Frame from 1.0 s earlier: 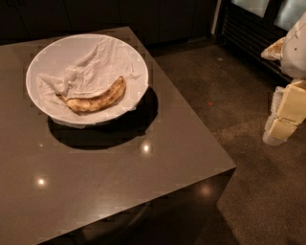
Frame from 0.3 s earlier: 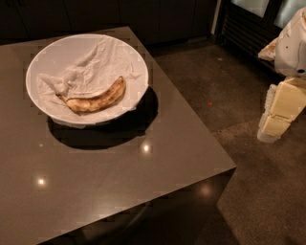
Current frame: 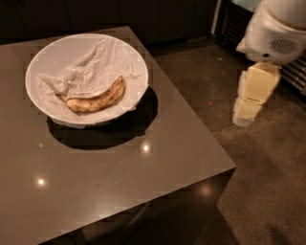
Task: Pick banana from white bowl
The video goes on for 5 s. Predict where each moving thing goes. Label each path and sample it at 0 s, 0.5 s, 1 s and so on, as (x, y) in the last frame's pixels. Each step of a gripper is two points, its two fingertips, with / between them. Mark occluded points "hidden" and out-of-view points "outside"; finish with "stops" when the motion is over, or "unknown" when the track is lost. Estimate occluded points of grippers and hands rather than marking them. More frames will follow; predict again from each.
robot gripper: (241, 123)/(238, 49) (209, 102)/(207, 37) (197, 97)/(195, 34) (171, 85)/(168, 28) (157, 80)/(154, 26) (149, 77)/(144, 28) (141, 79)/(135, 33) (133, 83)/(126, 40) (125, 88)/(116, 47) (119, 93)/(108, 54) (119, 99)/(108, 63)

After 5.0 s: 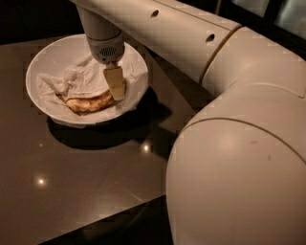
spotted ripe banana: (97, 100) (97, 100) (97, 100) (97, 100) (97, 100) (97, 100) (96, 100) (97, 99) (100, 97) (105, 91) (109, 88)
robot gripper: (119, 99)/(108, 63) (119, 102)/(108, 67) (116, 101)/(104, 67) (112, 101)/(100, 68) (110, 104)/(97, 71) (109, 108)/(98, 78) (109, 107)/(100, 87) (109, 105)/(103, 92) (110, 104)/(106, 91) (117, 101)/(114, 86) (124, 100)/(122, 84)

